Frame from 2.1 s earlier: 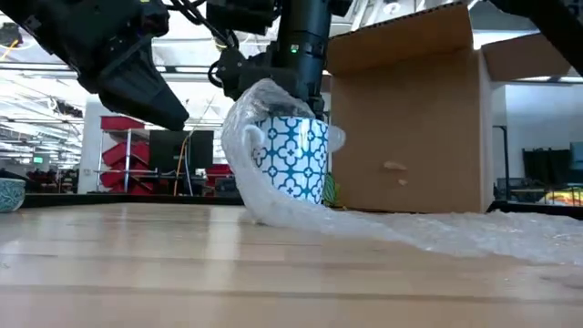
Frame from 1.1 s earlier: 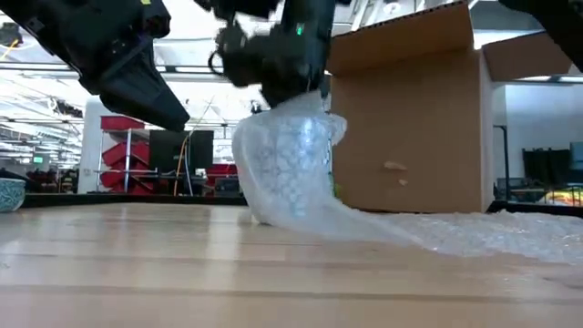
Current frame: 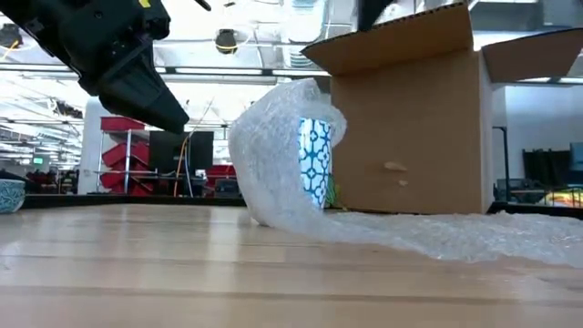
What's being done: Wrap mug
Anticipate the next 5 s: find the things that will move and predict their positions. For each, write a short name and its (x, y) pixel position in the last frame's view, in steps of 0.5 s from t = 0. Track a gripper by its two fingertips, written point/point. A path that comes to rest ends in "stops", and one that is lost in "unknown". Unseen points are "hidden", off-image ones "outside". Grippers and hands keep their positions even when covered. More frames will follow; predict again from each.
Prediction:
blue and white patterned mug: (291, 169) (291, 169) (291, 169) (291, 169) (291, 169) (291, 169) (291, 169) (291, 169) (290, 168) (285, 166) (280, 165)
clear bubble wrap sheet: (344, 194) (344, 194) (344, 194) (344, 194) (361, 192) (370, 180) (331, 140) (306, 132) (293, 127) (275, 121) (271, 120)
left gripper: (181, 130)/(188, 118) (181, 130)/(188, 118) (181, 130)/(188, 118) (181, 131)/(188, 119) (183, 129)/(190, 116) (185, 128)/(192, 113) (186, 127)/(193, 112) (189, 124)/(196, 108) (201, 87)/(206, 71) (200, 23)/(208, 15) (184, 15)/(197, 14)
right gripper: (360, 31)/(368, 29) (461, 94)/(466, 86) (563, 156)/(563, 143) (581, 190)/(581, 177) (551, 196)/(565, 187) (498, 168)/(524, 167) (397, 49)/(415, 62) (322, 26)/(332, 35) (282, 19)/(294, 34) (235, 29)/(249, 45) (241, 42)/(255, 58)

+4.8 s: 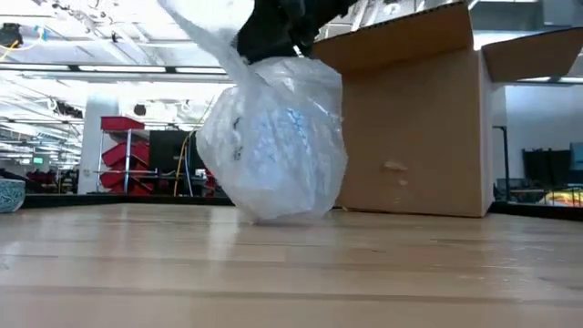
blue and white patterned mug: (279, 164) (282, 166) (285, 167) (286, 168) (286, 168) (286, 168) (287, 168) (289, 168) (291, 168) (292, 168) (281, 165)
clear bubble wrap sheet: (267, 118) (278, 121) (289, 125) (293, 134) (289, 138) (287, 139) (288, 143) (292, 151) (289, 142) (291, 143) (286, 149)
left gripper: (182, 0)/(196, 0) (186, 37)/(198, 34) (191, 74)/(201, 68) (188, 95)/(197, 88) (154, 91)/(164, 83) (113, 65)/(142, 41) (100, 52)/(145, 18) (96, 50)/(137, 15) stops
right gripper: (232, 46)/(248, 66) (253, 38)/(266, 47) (274, 30)/(284, 29) (298, 58)/(308, 55) (284, 89)/(302, 95) (271, 60)/(314, 61) (282, 94)/(306, 94) (274, 137)/(294, 140) (275, 117)/(297, 120) (274, 120)/(296, 124) (266, 136)/(285, 140)

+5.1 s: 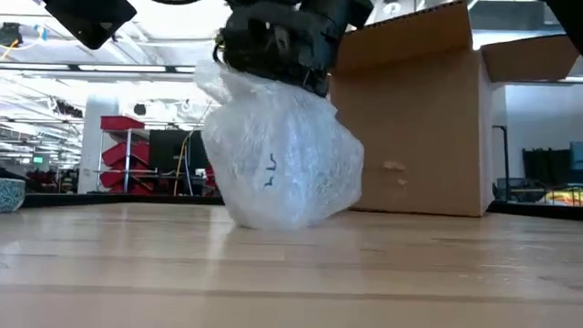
blue and white patterned mug: (275, 164) (271, 162) (271, 162) (287, 159) (280, 160) (270, 162) (269, 162) (266, 161) (264, 161) (264, 158) (271, 157)
clear bubble wrap sheet: (281, 148) (281, 135) (281, 133) (289, 139) (276, 140) (263, 144) (275, 145) (295, 145) (304, 142) (311, 138) (326, 144)
left gripper: (94, 49)/(136, 12) (93, 49)/(135, 11) (93, 49)/(134, 11) (93, 51)/(135, 15) (94, 51)/(137, 15) (95, 50)/(137, 14) (94, 50)/(136, 15) (93, 52)/(135, 17) (92, 53)/(134, 20) stops
right gripper: (262, 132)/(282, 137) (264, 98)/(290, 102) (271, 7)/(280, 9) (281, 123)/(301, 123) (254, 88)/(292, 90) (236, 60)/(288, 62) (254, 98)/(288, 101) (250, 97)/(283, 99) (240, 83)/(280, 86) (245, 86)/(281, 90) (259, 102)/(286, 105)

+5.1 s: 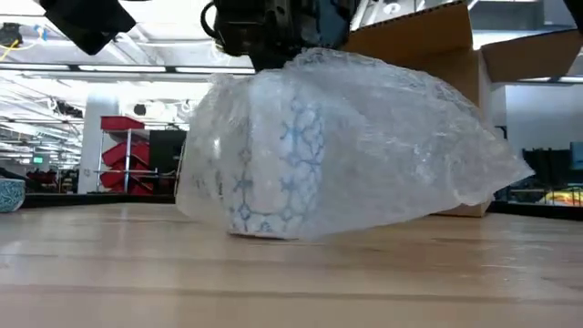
blue and white patterned mug: (272, 157) (277, 152) (266, 156) (263, 157) (267, 156) (271, 156) (272, 153) (273, 154) (275, 156) (282, 155) (294, 154)
clear bubble wrap sheet: (330, 146) (332, 143) (316, 149) (312, 150) (313, 151) (315, 151) (305, 145) (301, 146) (302, 150) (305, 152) (310, 152)
right gripper: (261, 105)/(287, 108) (266, 108)/(291, 109) (261, 73)/(295, 70) (257, 93)/(289, 93) (255, 84)/(295, 76) (252, 64)/(304, 45) (251, 74)/(293, 65) (261, 95)/(288, 94) (269, 106)/(291, 105) (274, 111)/(297, 112) (284, 114)/(307, 115)

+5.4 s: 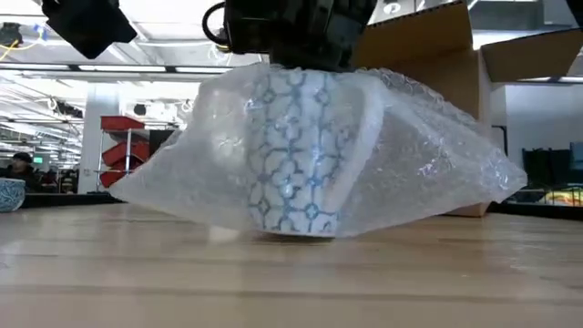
blue and white patterned mug: (303, 153) (315, 158) (317, 158) (320, 158) (322, 159) (322, 159) (322, 159) (322, 159) (318, 146) (322, 143) (329, 146)
clear bubble wrap sheet: (313, 153) (306, 157) (303, 156) (295, 155) (289, 155) (289, 155) (286, 156) (281, 157) (292, 145) (306, 138) (314, 137)
left gripper: (91, 58)/(136, 34) (92, 58)/(137, 34) (92, 58)/(137, 33) (102, 55)/(150, 28) (127, 53)/(180, 19) (155, 59)/(209, 15) (175, 72)/(234, 31) (189, 91)/(257, 62) (201, 103)/(270, 62) (215, 97)/(286, 59) (245, 58)/(326, 13)
right gripper: (291, 117)/(314, 118) (293, 69)/(308, 64) (319, 73)/(333, 70) (317, 93)/(335, 91) (354, 89)/(372, 84) (439, 119)/(464, 116) (453, 146)/(476, 144) (421, 171)/(435, 168) (397, 98)/(414, 103) (404, 66)/(422, 75) (421, 59)/(439, 67)

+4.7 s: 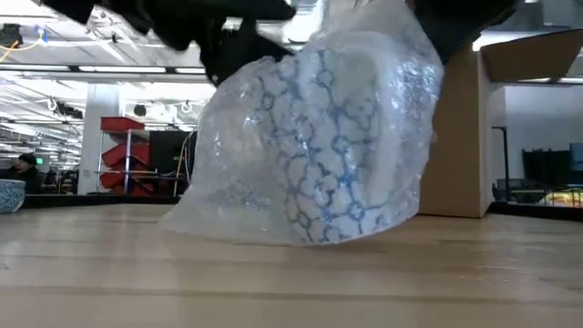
blue and white patterned mug: (326, 144) (328, 145) (332, 149) (334, 154) (324, 153) (307, 154) (292, 154) (278, 152) (272, 151) (268, 149) (278, 147)
clear bubble wrap sheet: (312, 137) (314, 137) (310, 144) (304, 151) (283, 152) (259, 152) (248, 152) (243, 146) (242, 143) stops
left gripper: (220, 89)/(293, 57) (245, 59)/(326, 18) (257, 80)/(345, 51) (267, 101)/(357, 80) (260, 88)/(325, 68) (249, 70)/(307, 56) (219, 85)/(287, 69) (213, 80)/(258, 65) (210, 80)/(240, 63) (197, 83)/(218, 66) (185, 86)/(198, 77)
right gripper: (414, 64)/(433, 73) (420, 60)/(438, 69) (420, 67)/(438, 77) (405, 71)/(425, 83) (347, 69)/(372, 85) (333, 68)/(362, 84) (316, 54)/(353, 76) (317, 70)/(364, 97) (295, 67)/(332, 81) (268, 67)/(298, 72) (278, 109)/(305, 114)

